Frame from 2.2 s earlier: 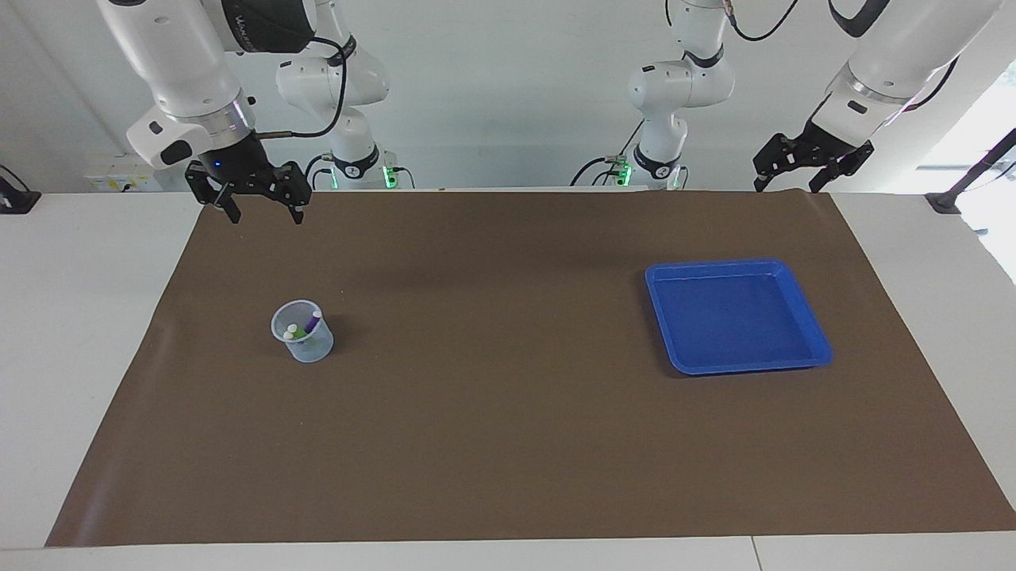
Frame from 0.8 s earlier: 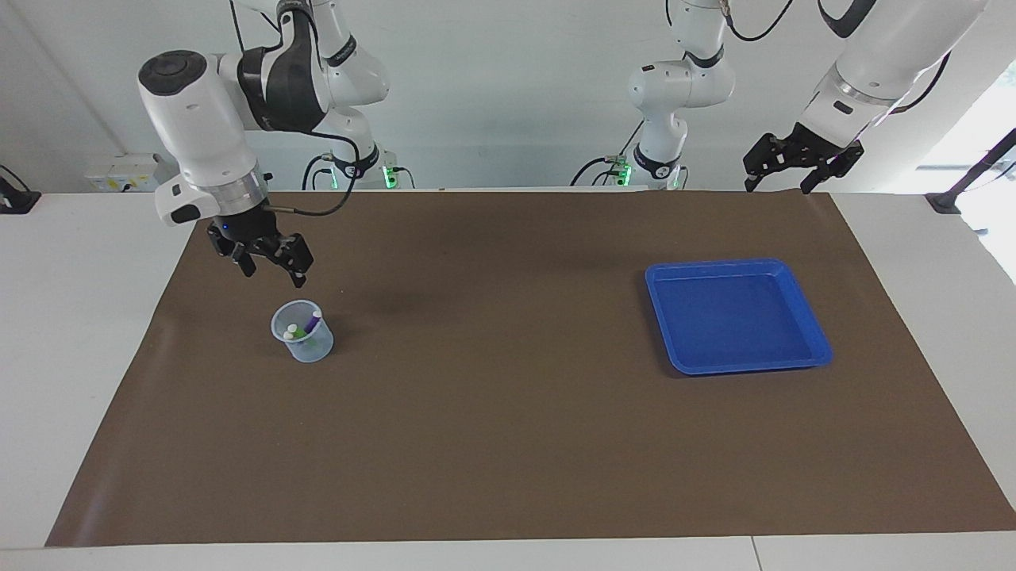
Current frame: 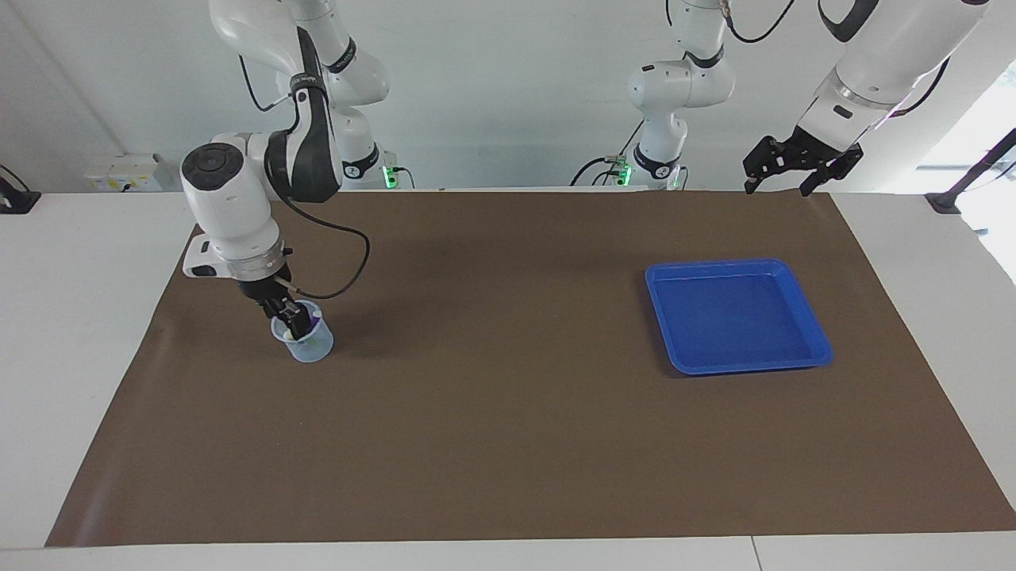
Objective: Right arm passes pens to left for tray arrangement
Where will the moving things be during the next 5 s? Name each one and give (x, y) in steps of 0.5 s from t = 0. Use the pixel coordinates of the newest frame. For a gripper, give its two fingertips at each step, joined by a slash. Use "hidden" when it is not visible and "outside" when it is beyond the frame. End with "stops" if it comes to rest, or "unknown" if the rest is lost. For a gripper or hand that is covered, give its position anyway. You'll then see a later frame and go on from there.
green pen: (305, 338) (305, 338) (305, 337) (302, 330) (303, 302) (350, 274) (453, 251) (556, 220) (605, 203) (622, 187) (626, 182)
robot's left gripper: (752, 189)/(804, 190) (753, 189)/(803, 189) (748, 188)/(798, 188) (745, 192)/(794, 191) (739, 200)/(785, 196) (726, 221)/(763, 212) (717, 228)/(743, 212) (709, 235)/(712, 206) (727, 224)/(702, 190) (701, 221)/(674, 184) (664, 209)/(643, 171)
robot's right gripper: (274, 316)/(299, 336) (280, 318)/(300, 335) (287, 323)/(298, 332) (286, 320)/(292, 325) (267, 275)/(273, 279) (313, 255)/(317, 259) (427, 229)/(428, 234) (534, 204)/(537, 209) (576, 186)/(578, 191) (592, 172)/(595, 177) (597, 167)/(600, 172)

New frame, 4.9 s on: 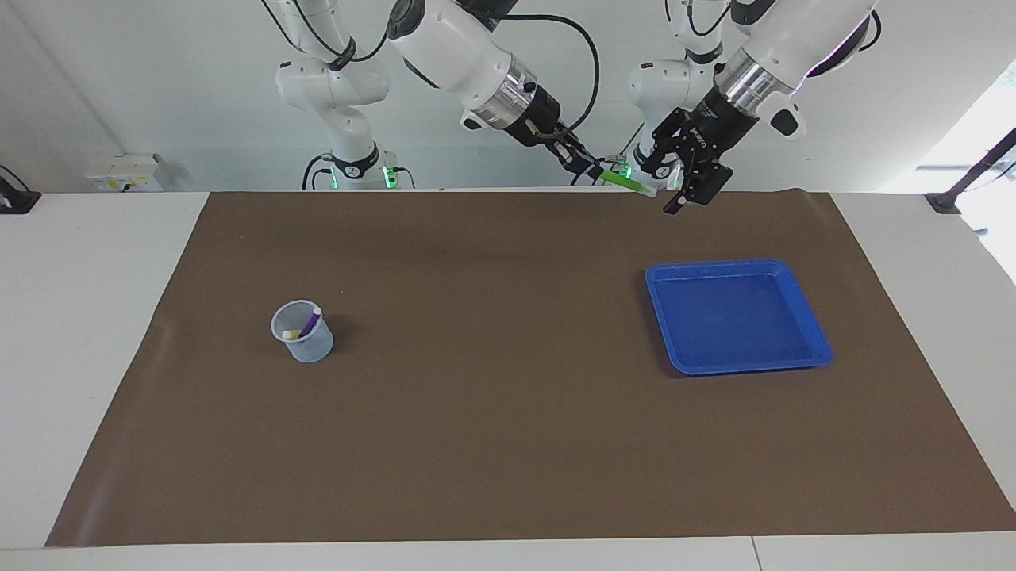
green pen: (625, 182) (627, 182) (627, 182) (627, 185) (629, 186) (636, 190) (687, 205) (716, 242) (720, 291) (705, 328) (706, 327)
robot's left gripper: (671, 210)/(648, 173) (652, 204)/(633, 167) (649, 207)/(631, 175) (636, 198)/(632, 190) (636, 198)/(632, 191) (645, 202)/(640, 195) (697, 218)/(694, 212) (722, 255)/(724, 251) (722, 308)/(728, 305) (704, 342)/(712, 342) (705, 340)/(712, 340)
robot's right gripper: (596, 168)/(599, 173) (597, 168)/(600, 174) (597, 168)/(600, 174) (598, 169)/(601, 174) (598, 170)/(601, 176) (578, 167)/(595, 192) (493, 211)/(521, 234) (375, 257)/(419, 272) (285, 297)/(333, 308) (272, 327)/(316, 332) (267, 335)/(304, 338)

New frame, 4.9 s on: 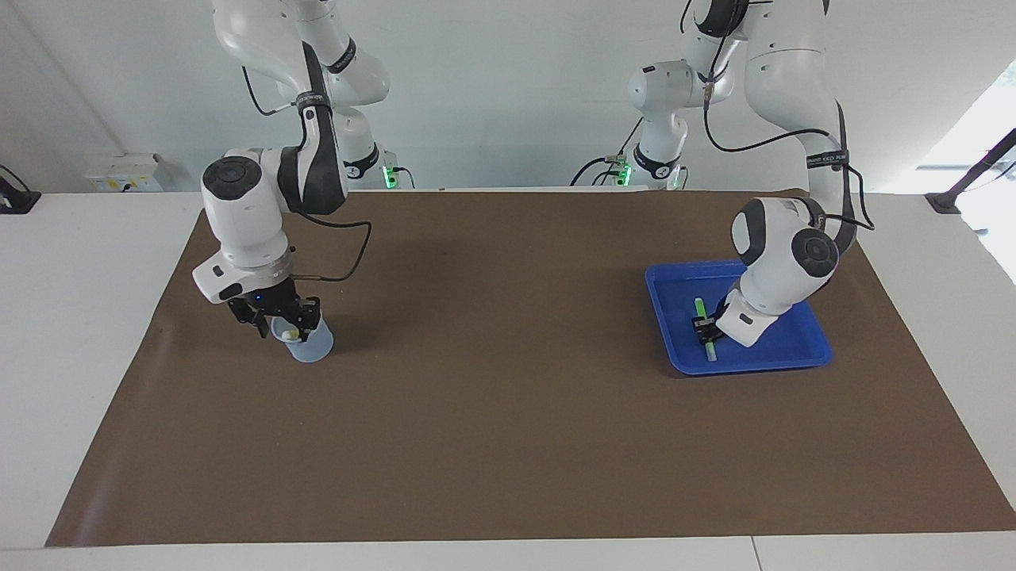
yellow pen: (302, 339) (302, 339) (298, 329) (287, 299) (331, 289) (442, 276) (538, 243) (600, 213) (619, 194) stops
robot's left gripper: (705, 342)/(712, 341) (710, 335)/(717, 334) (704, 333)/(723, 331) (701, 331)/(735, 327) (715, 299)/(755, 293) (719, 262)/(752, 248) (706, 227)/(715, 198) (695, 195)/(677, 161) (667, 193)/(642, 162) (651, 204)/(626, 173) (651, 217)/(626, 187)
robot's right gripper: (267, 335)/(305, 338) (280, 339)/(295, 340) (278, 334)/(287, 335) (256, 292)/(266, 293) (286, 288)/(295, 290) (416, 276)/(422, 280) (512, 238)/(515, 243) (564, 211)/(567, 216) (585, 193)/(589, 198) stops

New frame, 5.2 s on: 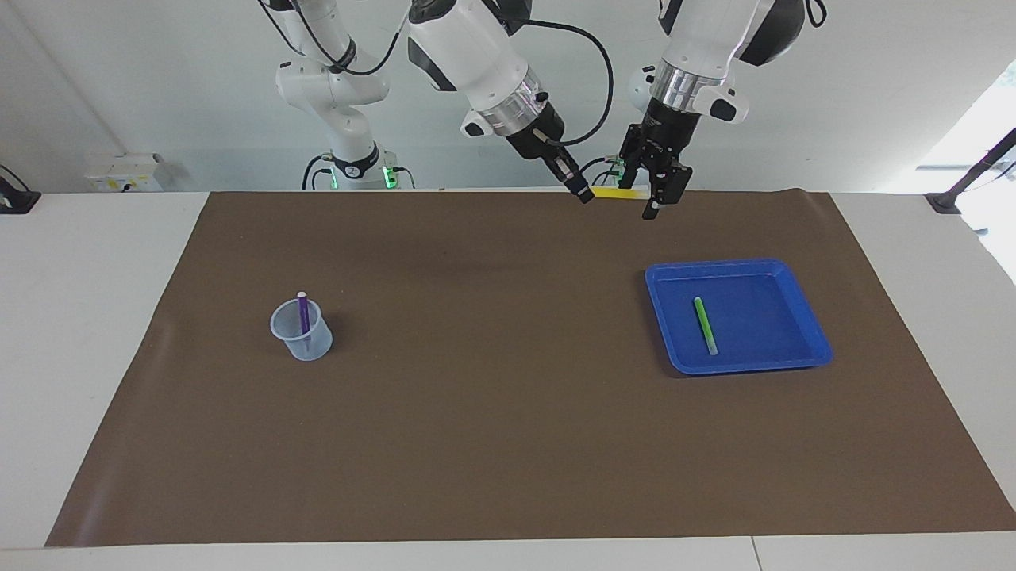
yellow pen: (621, 194) (621, 198) (621, 198) (625, 201) (687, 220) (741, 244) (750, 271) (748, 300) (744, 308) (741, 314) (737, 319)
robot's left gripper: (649, 217)/(626, 191) (635, 211)/(631, 206) (635, 211)/(631, 206) (644, 214)/(638, 209) (708, 233)/(703, 227) (762, 259)/(760, 253) (769, 287)/(772, 283) (753, 320)/(759, 317) (746, 328)/(753, 326) (746, 330)/(754, 328) (736, 330)/(772, 323)
robot's right gripper: (585, 193)/(589, 198) (586, 197)/(590, 202) (586, 198)/(589, 203) (525, 213)/(541, 241) (417, 248)/(448, 271) (316, 278)/(358, 293) (296, 290)/(336, 299) (281, 295)/(318, 300) (287, 297)/(318, 301) (300, 300)/(308, 301) (290, 285)/(299, 286)

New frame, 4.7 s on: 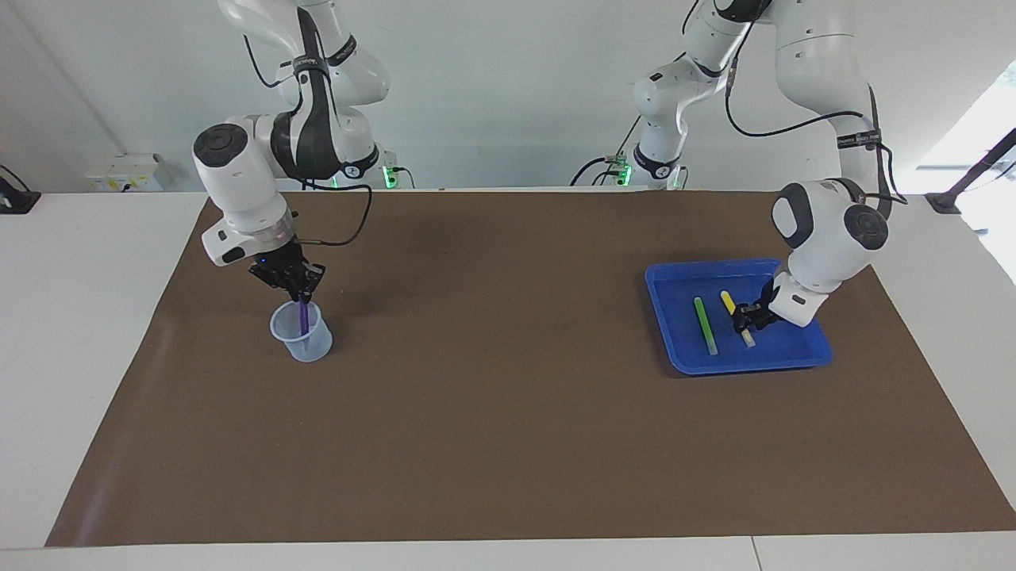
purple pen: (305, 322) (313, 295) (378, 270) (507, 236) (564, 213) (599, 215) (623, 215) (628, 212) stops
robot's left gripper: (742, 331)/(760, 327) (736, 330)/(773, 323) (751, 314)/(788, 306) (753, 270)/(780, 253) (712, 224)/(721, 203) (675, 212)/(673, 185) (658, 220)/(645, 185) (655, 227)/(639, 192) (647, 221)/(632, 189) (638, 222)/(624, 195) (630, 216)/(625, 207)
robot's right gripper: (299, 299)/(307, 300) (289, 270)/(298, 271) (369, 237)/(376, 237) (494, 202)/(499, 202) (552, 178)/(557, 179) (581, 190)/(585, 193) (606, 183)/(610, 187) (609, 181)/(613, 185) stops

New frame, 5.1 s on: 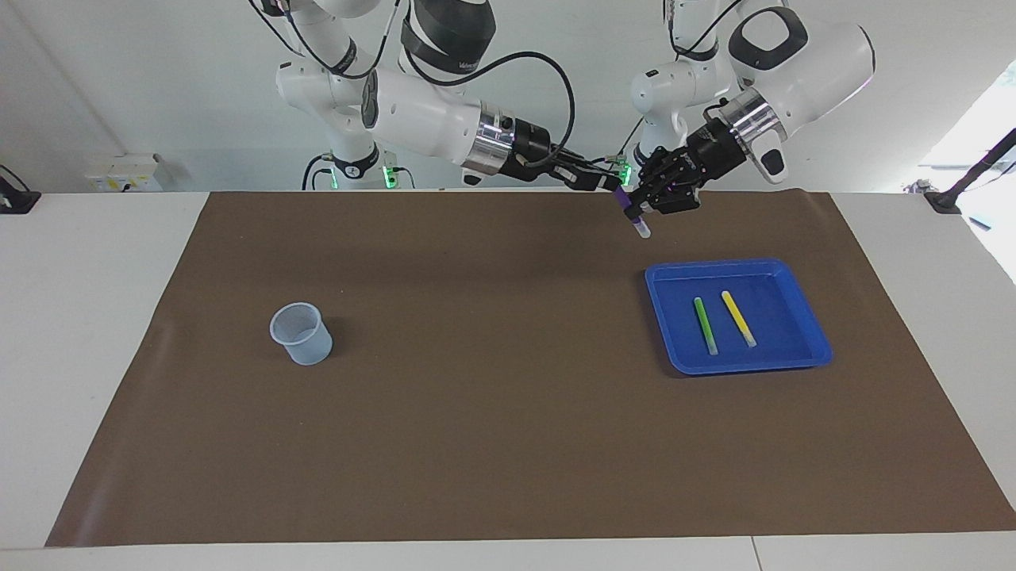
purple pen: (630, 209) (630, 209) (635, 210) (663, 217) (723, 237) (762, 263) (780, 294) (773, 303) (763, 307) stops
robot's left gripper: (629, 215)/(626, 208) (629, 215)/(626, 208) (630, 215)/(627, 209) (664, 225)/(660, 220) (724, 244)/(723, 240) (761, 268)/(765, 265) (780, 297)/(786, 296) (771, 307)/(778, 306) (765, 307)/(776, 305) (756, 307)/(791, 300) (763, 308)/(800, 301)
robot's right gripper: (613, 180)/(617, 183) (612, 181)/(617, 185) (573, 197)/(602, 212) (507, 254)/(545, 266) (384, 305)/(427, 310) (279, 321)/(327, 327) (221, 286)/(272, 294) (204, 253)/(258, 261) (214, 245)/(269, 253) (207, 232)/(263, 239) (212, 225)/(269, 231)

